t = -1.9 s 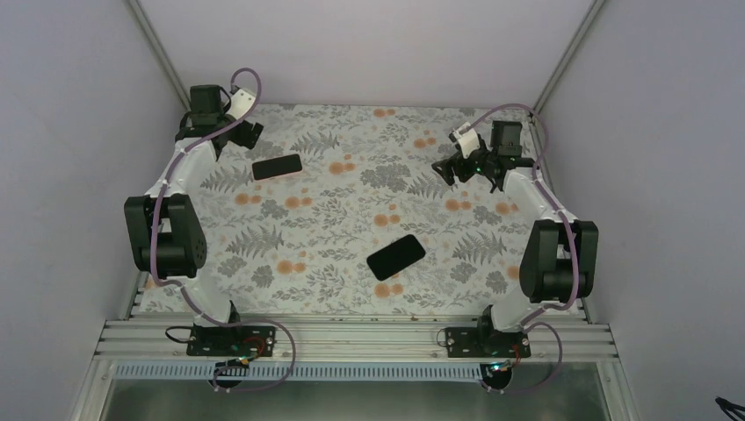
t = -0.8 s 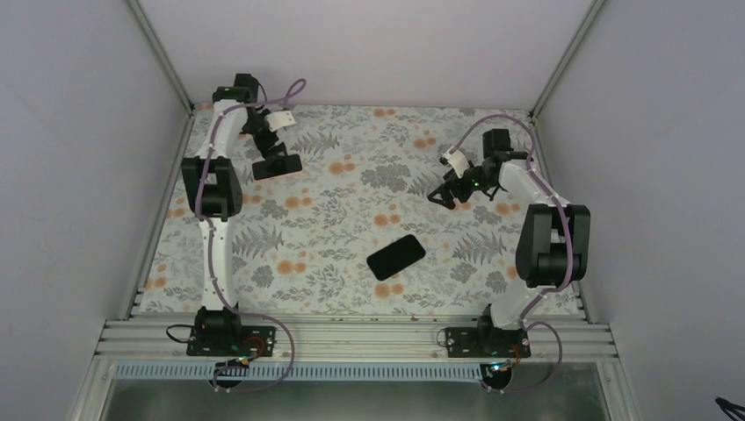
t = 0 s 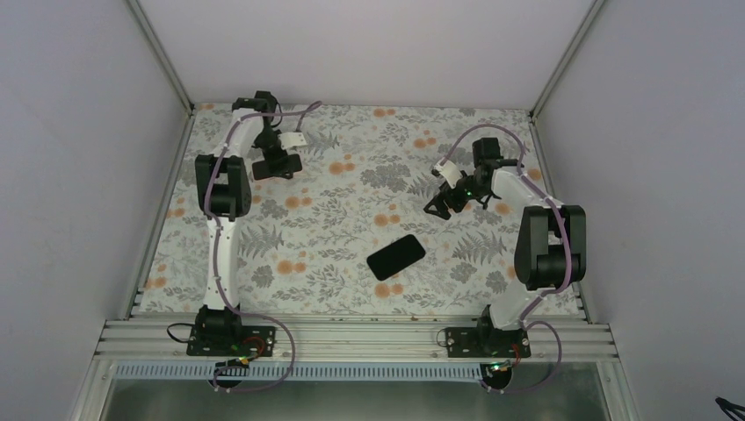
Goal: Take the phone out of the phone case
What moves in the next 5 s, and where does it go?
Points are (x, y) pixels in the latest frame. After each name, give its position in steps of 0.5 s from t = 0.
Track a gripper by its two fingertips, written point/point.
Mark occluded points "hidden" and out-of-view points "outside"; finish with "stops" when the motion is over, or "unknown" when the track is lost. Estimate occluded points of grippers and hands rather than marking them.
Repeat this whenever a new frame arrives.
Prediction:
robot's left gripper: (283, 155)/(291, 178) (284, 162)/(291, 176) (321, 192)/(327, 207) (271, 124)/(288, 148) (255, 151)/(268, 177) (267, 144)/(278, 172) (271, 152)/(281, 178) (271, 157)/(279, 182) (273, 161)/(278, 177) (273, 153)/(282, 178) (275, 147)/(283, 173)

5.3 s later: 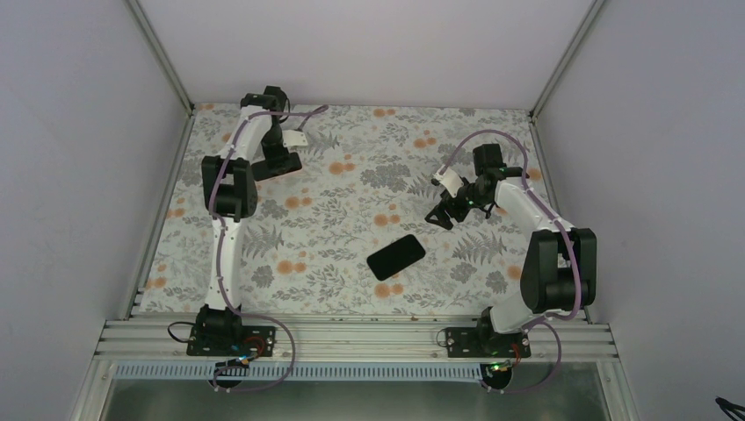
phone in pink case: (277, 167) (276, 171) (276, 171) (276, 171) (276, 171) (291, 177) (325, 189) (355, 202) (357, 212) stops
robot's left gripper: (275, 149)/(283, 175) (275, 150)/(282, 176) (273, 149)/(281, 174) (273, 156)/(283, 180) (275, 163)/(283, 183) (275, 164)/(283, 182) (299, 173)/(304, 193) (362, 192)/(359, 216) (362, 201)/(360, 228) (336, 183)/(339, 198) (341, 190)/(342, 193)
robot's right gripper: (426, 219)/(443, 197) (426, 220)/(442, 197) (426, 221)/(442, 199) (425, 223)/(441, 201) (425, 225)/(441, 203) (425, 225)/(441, 203) (430, 222)/(446, 201) (452, 219)/(470, 199) (447, 224)/(464, 203) (412, 228)/(415, 223) (374, 241)/(375, 240)

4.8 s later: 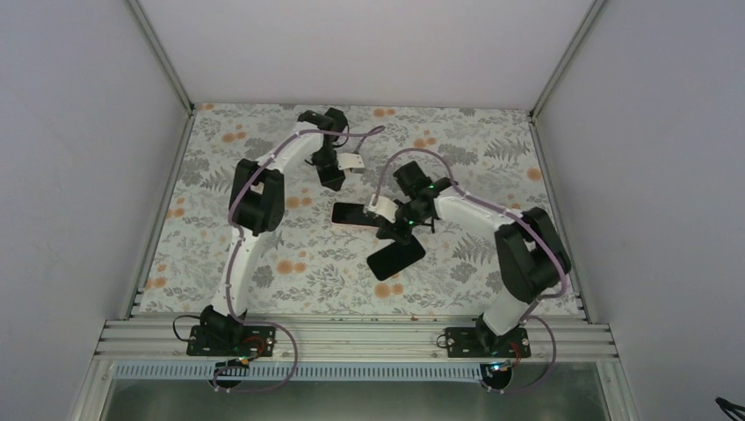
phone in pink case: (357, 215) (357, 215) (359, 216) (365, 219) (367, 220) stops
robot's left gripper: (337, 186)/(338, 190) (342, 191)/(342, 194) (339, 210)/(340, 211) (346, 230)/(346, 231) (346, 232)/(347, 233) (334, 226)/(334, 226) (342, 231)/(342, 232) (364, 239)/(364, 240) (376, 243)/(376, 243) (344, 203)/(348, 237) (300, 176)/(318, 200)
robot's right gripper: (379, 236)/(379, 236) (375, 237)/(376, 237) (382, 220)/(383, 220) (385, 213)/(385, 213) (383, 216)/(383, 216) (388, 220)/(388, 220) (388, 214)/(388, 214) (378, 209)/(378, 209) (367, 207)/(368, 204) (392, 206)/(404, 185) (376, 226)/(385, 198)

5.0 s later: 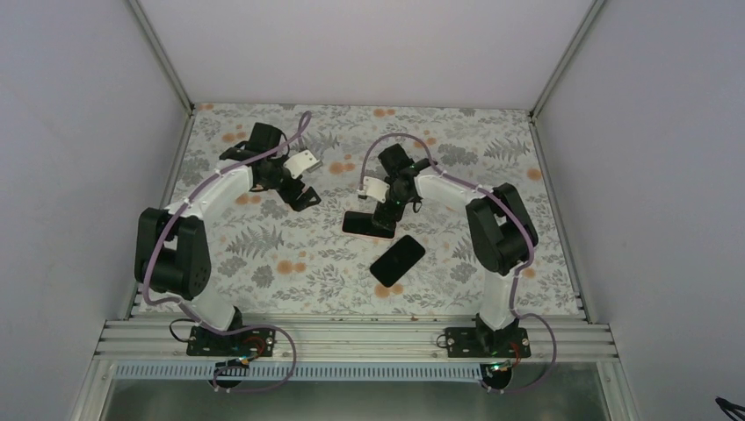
phone in pink case: (369, 224) (369, 226) (369, 229) (368, 230) (368, 230) (368, 229) (365, 223) (356, 212) (347, 202) (347, 197) (352, 191)
robot's left gripper: (301, 177)/(319, 201) (302, 182)/(321, 203) (303, 186)/(322, 206) (302, 185)/(321, 205) (302, 185)/(322, 204) (303, 186)/(322, 205) (327, 192)/(339, 204) (337, 194)/(345, 202) (341, 194)/(343, 197) (340, 194)/(341, 195) (344, 184)/(344, 188)
robot's right gripper: (375, 226)/(385, 198) (372, 232)/(380, 204) (371, 241)/(377, 213) (367, 238)/(375, 211) (370, 245)/(378, 217) (370, 243)/(376, 219) (366, 229)/(374, 203) (357, 213)/(366, 186) (350, 212)/(359, 185) (354, 206)/(366, 172) (387, 210)/(395, 176)

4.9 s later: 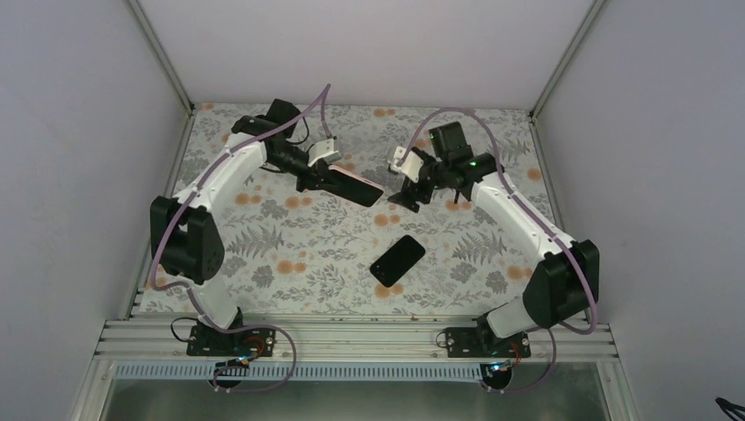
phone in pink case: (352, 186) (354, 206) (354, 206) (357, 216) (359, 207) stops
robot's left gripper: (342, 183)/(342, 186) (346, 202)/(345, 205) (345, 201)/(344, 205) (346, 211)/(345, 214) (348, 202)/(347, 206) stops
robot's right gripper: (389, 200)/(400, 166) (382, 214)/(386, 183) (386, 214)/(388, 184) (397, 199)/(399, 171) (394, 227)/(395, 195) (389, 218)/(392, 186) stops

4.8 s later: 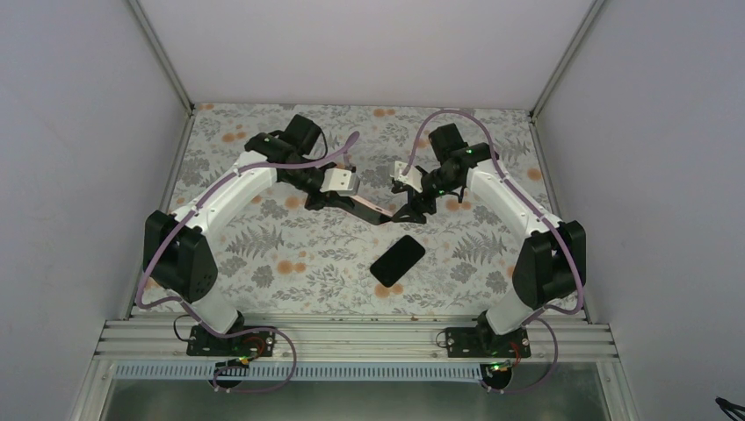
phone in pink case: (362, 208) (363, 212) (364, 216) (364, 217) (364, 217) (362, 214) (361, 209) (361, 208) (362, 208) (363, 208) (368, 231)
robot's left gripper: (354, 204)/(353, 208) (355, 213)/(354, 216) (355, 212)/(354, 216) (355, 212)/(354, 216) (355, 212)/(354, 216) (353, 210)/(352, 214) (353, 206)/(352, 210) (353, 207)/(351, 210) (353, 207)/(352, 210) (354, 206)/(353, 210) (360, 226)/(358, 230)
robot's right gripper: (394, 219)/(395, 191) (394, 208)/(397, 180) (395, 235)/(394, 206) (392, 233)/(392, 204) (394, 232)/(395, 203) (392, 226)/(395, 197) (391, 219)/(397, 190) (391, 221)/(397, 191) (392, 220)/(397, 190) (393, 221)/(398, 190) (402, 203)/(411, 172)

